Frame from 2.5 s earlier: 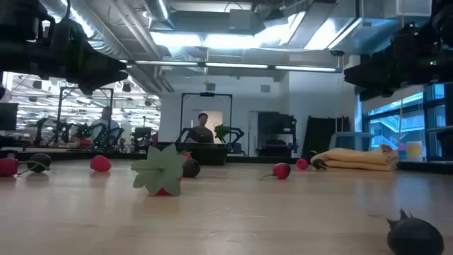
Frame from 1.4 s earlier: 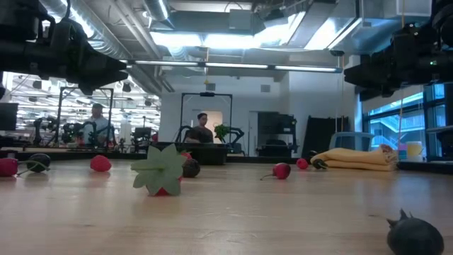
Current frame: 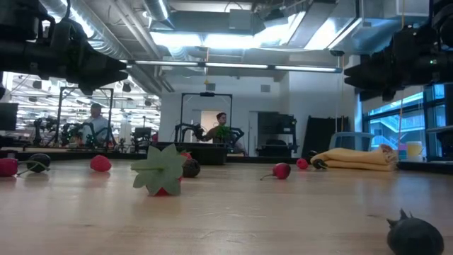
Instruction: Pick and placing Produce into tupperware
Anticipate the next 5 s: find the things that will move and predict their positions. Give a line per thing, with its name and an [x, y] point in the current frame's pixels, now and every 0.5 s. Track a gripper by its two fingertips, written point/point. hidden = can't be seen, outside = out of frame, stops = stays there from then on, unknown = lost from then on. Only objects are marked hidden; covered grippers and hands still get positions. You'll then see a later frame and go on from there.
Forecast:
robot's right gripper: [343, 74]/[343, 82] [343, 74]/[343, 82] [343, 70]/[343, 85] [344, 64]/[343, 87] [348, 15]/[345, 39] [304, 38]/[313, 52] [286, 108]/[293, 113] [293, 146]/[298, 146] [298, 166]/[301, 164] [298, 166]/[302, 165] [306, 176]/[308, 174]

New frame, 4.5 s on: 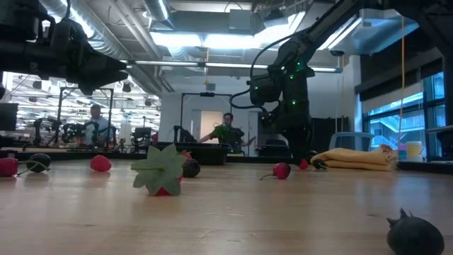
red raspberry: [302, 164] [302, 164] [303, 164] [281, 144] [255, 136] [230, 133] [216, 137] [216, 143] hidden hidden hidden
robot's right gripper: [298, 166]/[302, 165] [306, 176]/[308, 174] [306, 176]/[307, 175] [285, 154]/[287, 154] [218, 90]/[222, 93] [208, 108]/[213, 110] [212, 138]/[216, 139] [211, 144]/[217, 145] [211, 144]/[218, 144] [212, 113]/[219, 118] [174, 97]/[178, 104]

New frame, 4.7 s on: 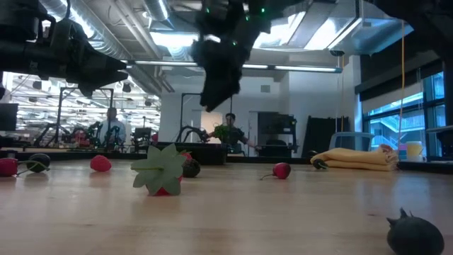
red strawberry: [182, 160] [182, 160] [182, 160] [182, 160] hidden hidden hidden [180, 76] [182, 81] [180, 122] [179, 135]
robot's right gripper: [203, 106]/[207, 112] [166, 105]/[170, 112] [184, 155]/[189, 155] [180, 162]/[186, 161] [180, 174]/[186, 173] [181, 174]/[185, 173] [169, 140]/[174, 142] [184, 72]/[189, 76] [175, 87]/[182, 91] [172, 126]/[179, 129] [174, 137]/[181, 140]

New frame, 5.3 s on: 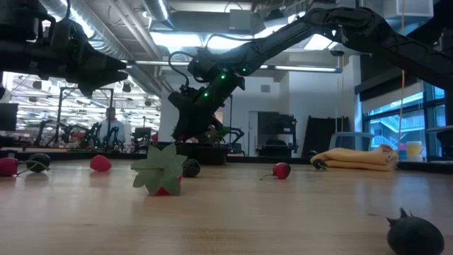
red cherry with stem: [281, 171] [281, 171] [281, 171] [281, 171] [281, 171] [281, 171] [278, 167] [265, 151] [251, 135] [241, 122] hidden
robot's right gripper: [174, 137]/[181, 140] [173, 137]/[182, 140] [172, 127]/[182, 132] [227, 75]/[229, 84] [261, 66]/[255, 77] [279, 130]/[266, 134] [289, 171]/[277, 170] [282, 175]/[273, 174] [282, 185]/[276, 183] [213, 100]/[213, 102] [179, 20]/[182, 23]

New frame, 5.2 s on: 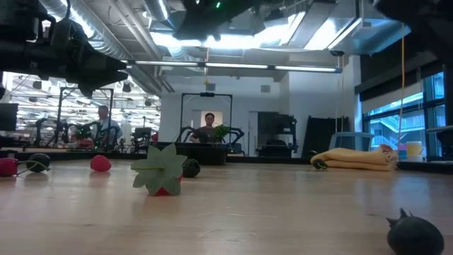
robot's right gripper: [172, 39]/[176, 42] [171, 114]/[175, 116] [178, 132]/[182, 133] [182, 143]/[185, 144] [181, 143]/[185, 144] [179, 143]/[186, 143] [186, 105]/[191, 109] [132, 81]/[137, 88] [101, 113]/[111, 118] [94, 169]/[108, 166] [94, 176]/[104, 173]

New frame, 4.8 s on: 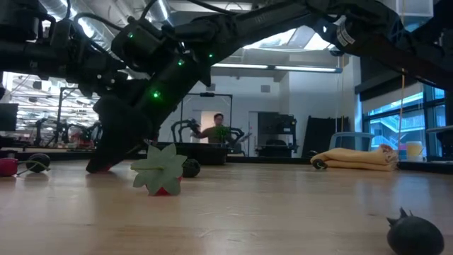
red raspberry: [101, 164] [99, 164] [134, 117] [191, 104] [208, 132] hidden hidden hidden hidden hidden hidden
robot's right gripper: [92, 176]/[105, 172] [96, 175]/[102, 173] [129, 125]/[132, 126] [191, 107]/[195, 109] [204, 140]/[208, 141] [205, 146]/[209, 146] [205, 146]/[210, 147] [205, 146]/[211, 147] [213, 131]/[218, 132] [245, 75]/[248, 78] [258, 44]/[261, 48]

